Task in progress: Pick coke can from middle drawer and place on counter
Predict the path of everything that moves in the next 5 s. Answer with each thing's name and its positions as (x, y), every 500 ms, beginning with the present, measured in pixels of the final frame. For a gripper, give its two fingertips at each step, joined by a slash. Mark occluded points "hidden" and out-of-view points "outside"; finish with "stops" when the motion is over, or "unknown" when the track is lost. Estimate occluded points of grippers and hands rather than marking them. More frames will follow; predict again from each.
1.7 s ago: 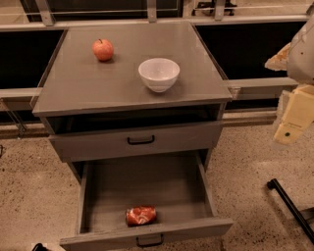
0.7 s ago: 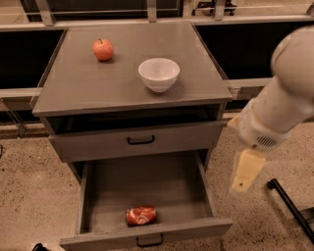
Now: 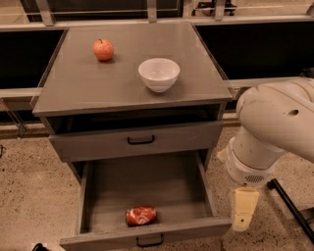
robot gripper with yellow fingers: (240, 229)/(217, 155) (222, 233)/(193, 162) (205, 237)/(169, 169) (202, 232)/(168, 164) (193, 217)/(165, 147) (185, 212)/(162, 147) (178, 208)/(158, 148) (168, 202)/(154, 160) (161, 205)/(150, 172) (155, 210)/(143, 180) (149, 216)/(137, 188)

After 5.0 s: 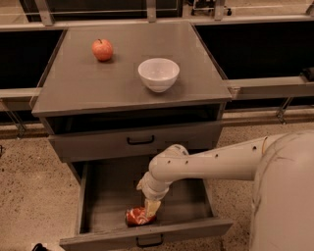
red coke can: (141, 216) (141, 216) (141, 216) (140, 216) (138, 216) (136, 216) (135, 216) (135, 211) (134, 195) (134, 177) (130, 156)
robot gripper with yellow fingers: (149, 216)/(137, 188) (148, 219)/(136, 192) (147, 222)/(135, 196) (145, 223)/(134, 200) (142, 223)/(133, 202) (139, 222)/(132, 205) (138, 222)/(132, 207) (138, 217)/(132, 202) (137, 201)/(132, 185) (137, 183)/(132, 166) (133, 162)/(128, 144)

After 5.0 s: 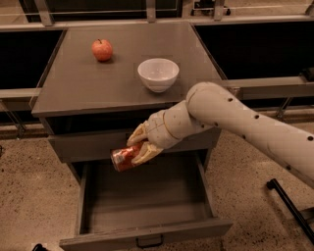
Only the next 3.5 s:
red coke can: (130, 156) (121, 126) (111, 105) (100, 88) (89, 71) (84, 78) (82, 80) (82, 79)
robot gripper with yellow fingers: (133, 162)/(128, 144) (123, 131)/(117, 112) (111, 109)/(107, 91) (100, 91)/(98, 74) (88, 73)/(88, 57) (80, 79)/(83, 64) (78, 90)/(84, 61) (77, 98)/(87, 56)

